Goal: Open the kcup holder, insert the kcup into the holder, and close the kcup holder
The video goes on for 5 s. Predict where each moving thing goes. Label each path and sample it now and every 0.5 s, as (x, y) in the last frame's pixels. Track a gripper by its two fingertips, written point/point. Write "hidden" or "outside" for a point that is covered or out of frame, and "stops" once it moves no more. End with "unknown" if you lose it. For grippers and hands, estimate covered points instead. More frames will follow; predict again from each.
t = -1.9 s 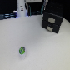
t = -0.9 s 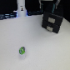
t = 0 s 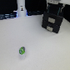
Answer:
black k-cup holder drawer with silver handle: (54, 16) (54, 16) (54, 16) (54, 16) (54, 16) (53, 17) (53, 19) (52, 22) (51, 25) (51, 26) (51, 26)
robot gripper: (48, 12)/(58, 15) (49, 17)/(58, 20) (49, 19)/(57, 21) (49, 19)/(56, 22) (49, 20)/(55, 22) (48, 21)/(55, 23) (47, 24)/(54, 27) (45, 28)/(53, 31) (44, 31)/(53, 35) (43, 33)/(52, 38) (40, 33)/(51, 41)

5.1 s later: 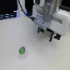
white k-cup with green lid: (22, 53) (22, 53) (22, 53) hidden hidden hidden (22, 53) (22, 53) (23, 52) (24, 50) (27, 44)
robot gripper: (39, 33)/(50, 41) (31, 35)/(41, 47) (24, 39)/(29, 51) (21, 43)/(24, 55) (21, 46)/(23, 59) (22, 48)/(23, 60) (22, 48)/(24, 59) (22, 50)/(24, 58) (22, 50)/(24, 55) (23, 47)/(25, 53) (26, 40)/(29, 48)

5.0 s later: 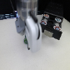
white k-cup with green lid: (27, 44) (35, 32) (42, 23) (47, 19) (53, 15) (55, 14) (55, 15) (53, 17) (53, 19) (53, 16) (53, 17)
robot gripper: (26, 40)/(29, 48) (33, 26)/(38, 34) (40, 17)/(46, 23) (45, 14)/(51, 19) (50, 11)/(56, 14) (52, 10)/(59, 13) (52, 12)/(58, 14) (51, 14)/(57, 17) (50, 15)/(56, 18) (51, 13)/(57, 15) (50, 14)/(57, 16)

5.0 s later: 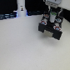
white k-cup with green lid: (53, 17) (53, 18) (52, 19) (52, 21) (51, 23) (51, 23) (51, 23) (51, 23) (51, 23) hidden hidden
robot gripper: (50, 14)/(57, 16) (50, 15)/(56, 17) (50, 16)/(56, 18) (49, 18)/(55, 20) (49, 20)/(56, 22) (49, 19)/(58, 21) (48, 18)/(60, 21) (47, 18)/(60, 20) (45, 24)/(59, 28) (43, 33)/(56, 39) (42, 36)/(55, 39)

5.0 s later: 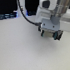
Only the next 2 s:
black k-cup holder drawer with silver handle: (51, 26) (51, 26) (52, 23) (53, 20) (53, 18)
robot gripper: (42, 36)/(55, 39) (44, 37)/(55, 37) (46, 34)/(56, 33) (49, 29)/(58, 29) (51, 26)/(59, 24)

